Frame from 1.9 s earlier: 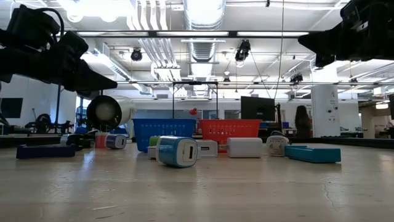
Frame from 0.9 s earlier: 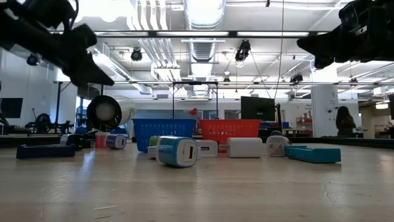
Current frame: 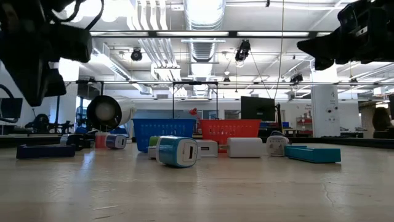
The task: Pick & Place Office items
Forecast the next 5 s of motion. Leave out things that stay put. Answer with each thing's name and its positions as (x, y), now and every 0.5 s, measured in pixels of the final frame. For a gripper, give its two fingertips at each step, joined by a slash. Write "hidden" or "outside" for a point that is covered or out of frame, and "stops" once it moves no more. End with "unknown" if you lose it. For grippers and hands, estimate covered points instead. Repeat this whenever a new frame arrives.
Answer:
dark blue rectangular box: (46, 151) (47, 149) (48, 147) (53, 143) (59, 139) (110, 77) (115, 53) (110, 51) (132, 49) (164, 85) hidden
robot's left gripper: (39, 106)/(34, 99) (52, 135)/(41, 129) (56, 147)/(47, 147) (56, 156)/(43, 161) (55, 148)/(52, 148) (116, 85)/(114, 84) (119, 59)/(118, 58) (109, 64)/(108, 63) (127, 41)/(128, 39) (167, 100)/(168, 101) (171, 121)/(171, 123)

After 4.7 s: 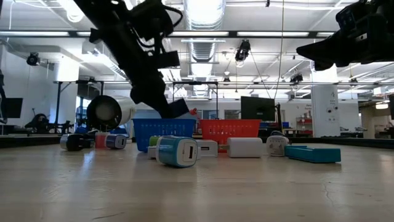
robot's left gripper: (171, 114)/(171, 116) (171, 120)/(171, 123) (169, 56)/(169, 54) (121, 32)/(121, 31) (110, 43)/(110, 43) (109, 64)/(109, 64) (109, 71)/(109, 71) (110, 64)/(110, 64) (109, 71)/(109, 71) stops
robot's right gripper: (296, 51)/(296, 51) (296, 51)/(296, 51) (296, 50)/(296, 50) (295, 47)/(295, 47) (295, 45)/(295, 45) (294, 45)/(294, 45) (294, 45)/(294, 45) (294, 45)/(294, 45) (294, 43)/(294, 43) (294, 42)/(294, 42) (290, 50)/(290, 50)

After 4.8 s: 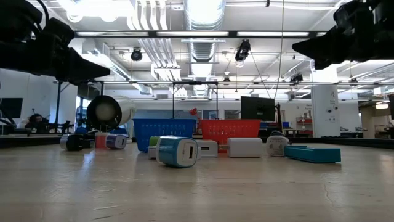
red and white charger: (278, 146) (278, 146) (278, 146) (278, 146) (278, 146) (284, 142) (278, 115) (272, 88) (284, 71) (297, 53) (309, 35)
robot's left gripper: (110, 72)/(109, 72) (110, 72)/(110, 72) (111, 51)/(110, 51) (109, 63)/(109, 63) stops
robot's right gripper: (291, 48)/(291, 48) (288, 54)/(288, 54) (282, 68)/(282, 68) (281, 88)/(280, 94) (273, 122)/(275, 128) (280, 152)/(283, 152) (284, 152)/(286, 152) (260, 93)/(260, 99) (263, 4)/(260, 16) (297, 22)/(291, 33) (301, 26)/(295, 35)

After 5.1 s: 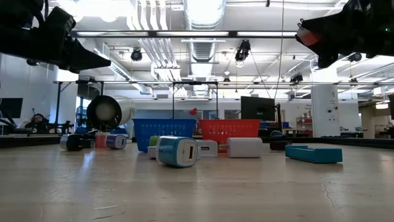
red and white charger: (309, 35) (279, 46) (250, 70) (241, 102) (236, 115) hidden hidden hidden hidden hidden hidden
robot's right gripper: (300, 27)/(294, 37) (267, 47)/(267, 53) (242, 76)/(241, 79) (237, 110)/(234, 110) (234, 117)/(230, 116) (226, 71)/(224, 76) outside/(261, 6) (295, 12)/(295, 12) (295, 39)/(295, 39) (291, 46)/(291, 46) (291, 44)/(291, 44)

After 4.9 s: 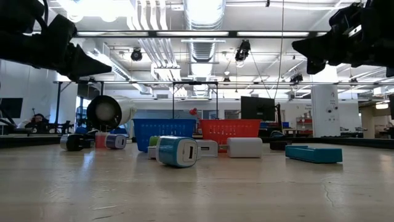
robot's left gripper: (111, 69)/(111, 69) (108, 71)/(108, 71) (101, 67)/(101, 67) (100, 94)/(100, 94) (124, 58)/(124, 57) (127, 68)/(127, 68) (92, 111)/(89, 110) (92, 125)/(86, 126) (100, 124)/(88, 127) (96, 133)/(89, 137) (89, 145)/(79, 150)

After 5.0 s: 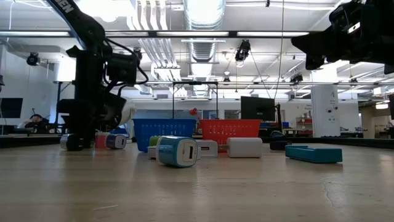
black rectangular box: (83, 143) (82, 143) (99, 91) (117, 38) (114, 34) (112, 56) (112, 57) (124, 32) (137, 26) (152, 48) (166, 70)
robot's left gripper: (89, 145)/(79, 150) (87, 148)/(79, 151) (90, 120)/(86, 120) (126, 44)/(123, 31) (124, 39)/(114, 28) (121, 60)/(110, 50) (121, 61)/(110, 51) (128, 37)/(122, 23) (147, 28)/(145, 16) (155, 42)/(154, 35) (169, 76)/(167, 71)

